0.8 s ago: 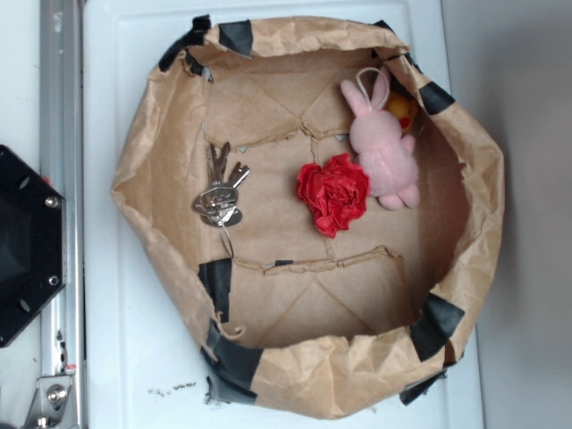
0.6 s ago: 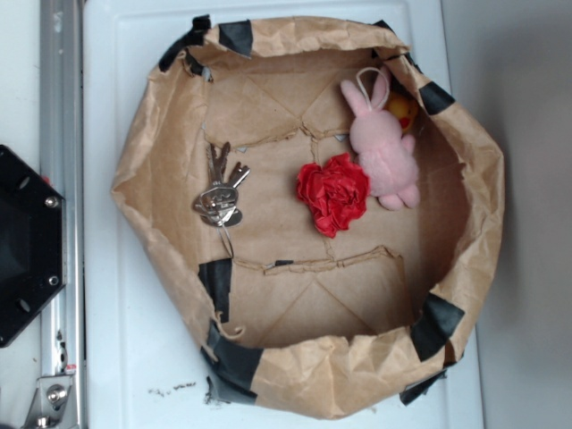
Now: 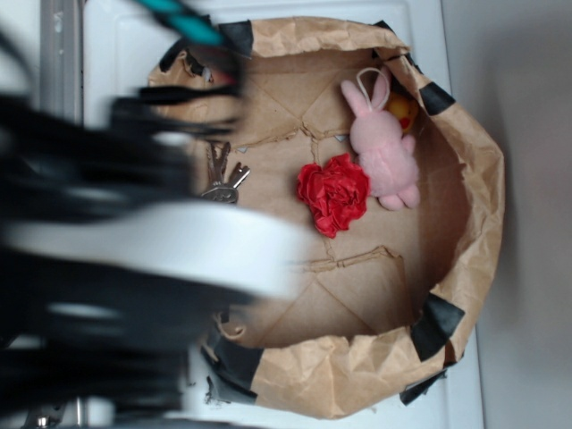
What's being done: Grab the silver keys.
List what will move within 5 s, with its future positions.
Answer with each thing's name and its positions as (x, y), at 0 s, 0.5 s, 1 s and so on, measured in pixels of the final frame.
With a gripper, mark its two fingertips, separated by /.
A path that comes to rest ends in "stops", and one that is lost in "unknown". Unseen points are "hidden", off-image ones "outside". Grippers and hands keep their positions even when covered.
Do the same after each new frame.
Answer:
black robot gripper: (63, 313)/(45, 232) (230, 238)/(197, 173) (255, 161)/(219, 103) (263, 197)/(234, 142) (258, 216)/(233, 164) (235, 210)/(211, 161) (228, 210)/(208, 167) (226, 205)/(215, 181) (225, 199)/(219, 186) (229, 197)/(224, 185) (241, 214)/(236, 200)

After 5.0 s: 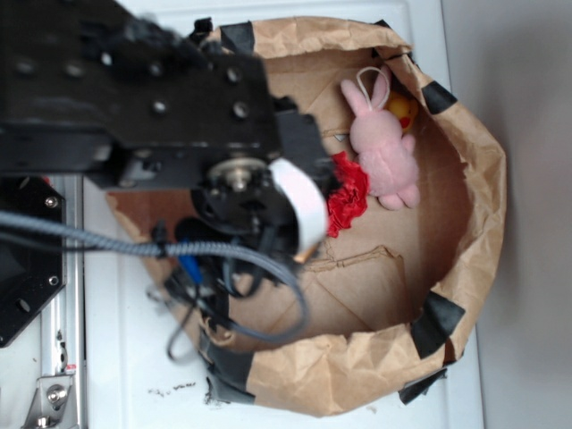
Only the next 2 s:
black robot gripper: (241, 214)/(236, 200) (312, 196)/(306, 179) (314, 191)/(308, 174) (298, 193)/(293, 178) (284, 204)/(280, 189)

